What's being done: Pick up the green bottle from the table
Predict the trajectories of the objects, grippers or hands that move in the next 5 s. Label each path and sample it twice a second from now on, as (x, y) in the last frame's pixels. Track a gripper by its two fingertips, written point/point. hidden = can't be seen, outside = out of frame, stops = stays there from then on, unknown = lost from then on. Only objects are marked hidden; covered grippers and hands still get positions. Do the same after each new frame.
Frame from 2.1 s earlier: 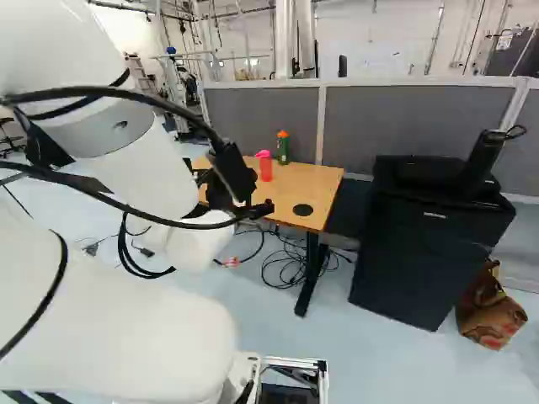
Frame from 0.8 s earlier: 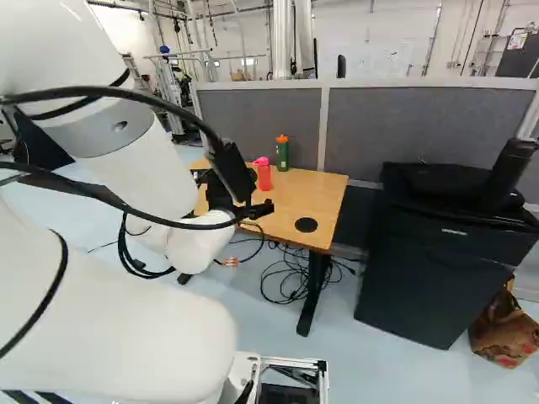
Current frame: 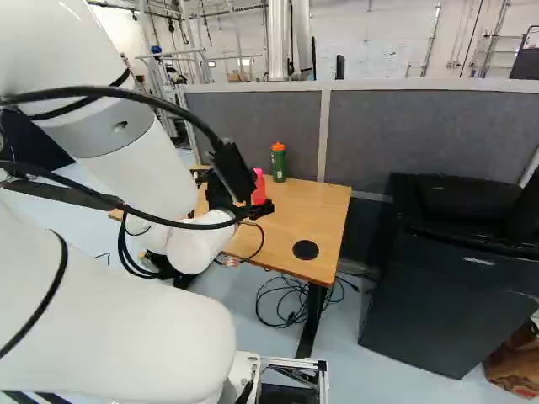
black robot gripper: (231, 199)/(271, 205) (235, 194)/(273, 199) (240, 180)/(275, 185) (244, 166)/(276, 170) (248, 160)/(278, 164) (252, 156)/(280, 159) (255, 151)/(282, 155) (260, 153)/(285, 157) (265, 152)/(289, 156) (272, 151)/(295, 154) (275, 152)/(296, 155)

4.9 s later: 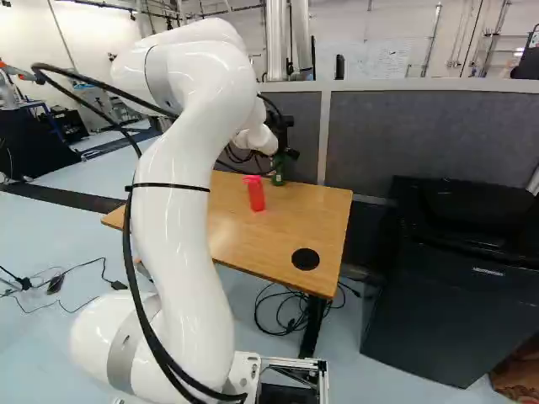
green bottle with orange cap: (277, 165) (280, 165) (281, 159) (280, 155) (278, 150) (277, 145) stops
black robot gripper: (275, 151)/(297, 155) (275, 152)/(290, 154) (275, 146)/(290, 148) (273, 141)/(290, 143) (272, 135)/(289, 138) (269, 128)/(288, 131) (266, 124)/(286, 127) stops

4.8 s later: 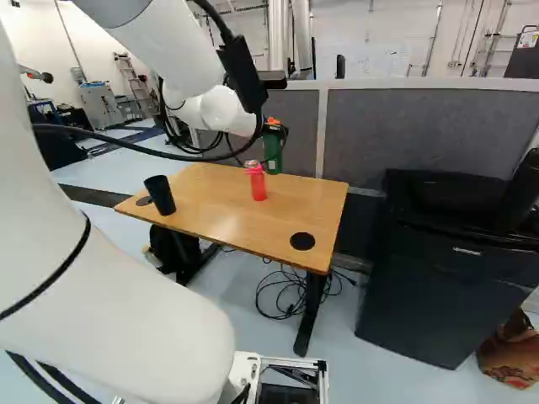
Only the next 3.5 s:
green bottle with orange cap: (273, 146) (273, 146) (272, 147) (272, 148) (270, 156) (265, 170) (258, 188) (253, 200)
black robot gripper: (264, 127)/(285, 130) (264, 127)/(285, 130) (263, 128)/(285, 131) (262, 130)/(284, 133) (260, 138)/(282, 141) (255, 154)/(277, 158) (248, 175)/(271, 179) (242, 189)/(265, 193)

